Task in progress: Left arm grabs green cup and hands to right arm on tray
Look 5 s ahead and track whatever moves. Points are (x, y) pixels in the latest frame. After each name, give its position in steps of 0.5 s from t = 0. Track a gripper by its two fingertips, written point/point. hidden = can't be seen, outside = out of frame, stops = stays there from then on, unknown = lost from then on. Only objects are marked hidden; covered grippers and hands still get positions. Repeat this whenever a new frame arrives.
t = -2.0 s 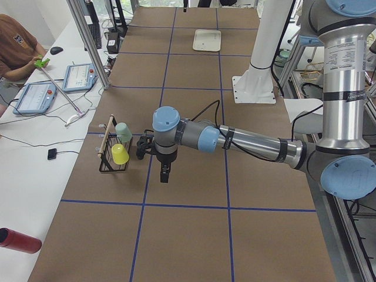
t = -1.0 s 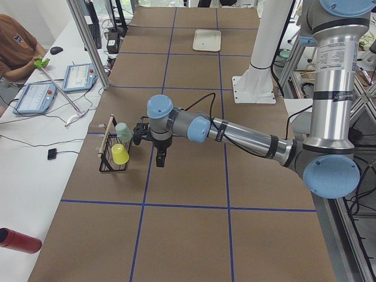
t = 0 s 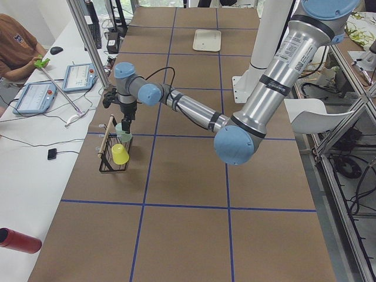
pale green cup: (123, 132) (123, 132) (123, 132) (123, 132) (123, 132) (123, 131) (120, 129) (128, 109) (135, 89) hidden hidden
robot's left gripper: (128, 133)/(133, 121) (121, 132)/(126, 120) (123, 135)/(127, 124) (123, 136)/(128, 125) (122, 134)/(127, 124) (119, 137)/(124, 127) (117, 132)/(121, 124) (118, 115)/(122, 107) (134, 91)/(137, 82) (161, 69)/(160, 59) (171, 55)/(168, 45)
robot's right gripper: (185, 7)/(184, 3) (185, 9)/(185, 5) (186, 10)/(185, 6) (186, 11)/(185, 6) (186, 11)/(185, 6) (186, 11)/(185, 6) (186, 11)/(185, 7) (186, 12)/(185, 7) (184, 13)/(183, 9) (178, 16)/(177, 13) (175, 23)/(175, 23)

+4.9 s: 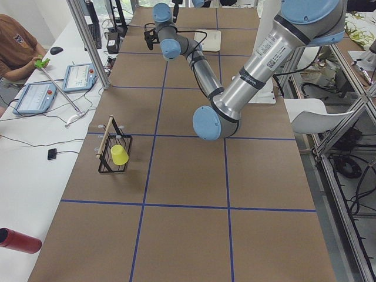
robot's left gripper: (171, 57)/(168, 47) (173, 48)/(169, 37) (177, 40)/(172, 29) (181, 35)/(176, 24) (189, 31)/(183, 20) (195, 27)/(189, 16) (197, 25)/(191, 14) (200, 25)/(193, 14) (202, 25)/(195, 15) (203, 28)/(194, 14) (193, 32)/(185, 17)
robot's right gripper: (174, 22)/(175, 21) (178, 24)/(180, 27) (186, 23)/(188, 30) (192, 23)/(194, 35) (192, 21)/(195, 35) (193, 19)/(196, 33) (197, 18)/(200, 32) (199, 21)/(201, 29) (200, 21)/(201, 26) (201, 23)/(201, 23) (199, 24)/(199, 25)

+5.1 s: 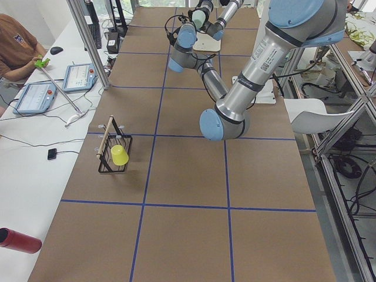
pale green cup: (199, 19) (192, 25) (186, 30) (192, 32) (198, 34) (203, 34) (207, 35) stops
robot's left gripper: (192, 34)/(184, 19) (181, 53)/(174, 37) (177, 61)/(170, 46) (176, 62)/(169, 48) (174, 65)/(167, 50) (173, 64)/(167, 49) (173, 64)/(167, 48) (171, 64)/(165, 49) (156, 84)/(152, 67) (139, 121)/(140, 103) (136, 160)/(142, 143)
robot's right gripper: (198, 25)/(198, 25) (189, 32)/(190, 32) (186, 31)/(187, 31) (187, 32)/(187, 32) (199, 30)/(199, 30) (206, 30)/(206, 30) (207, 31)/(207, 31) (206, 30)/(206, 28) (201, 21)/(201, 18) (194, 15)/(194, 12) (188, 11)/(188, 7)

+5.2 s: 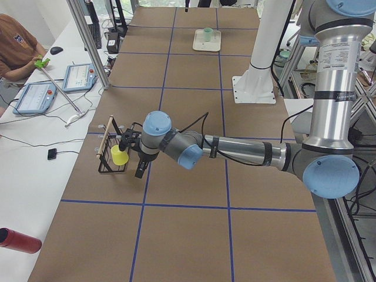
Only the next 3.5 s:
robot's left gripper: (139, 175)/(147, 157) (157, 191)/(164, 172) (173, 191)/(178, 171) (176, 190)/(181, 171) (175, 186)/(180, 167) stops

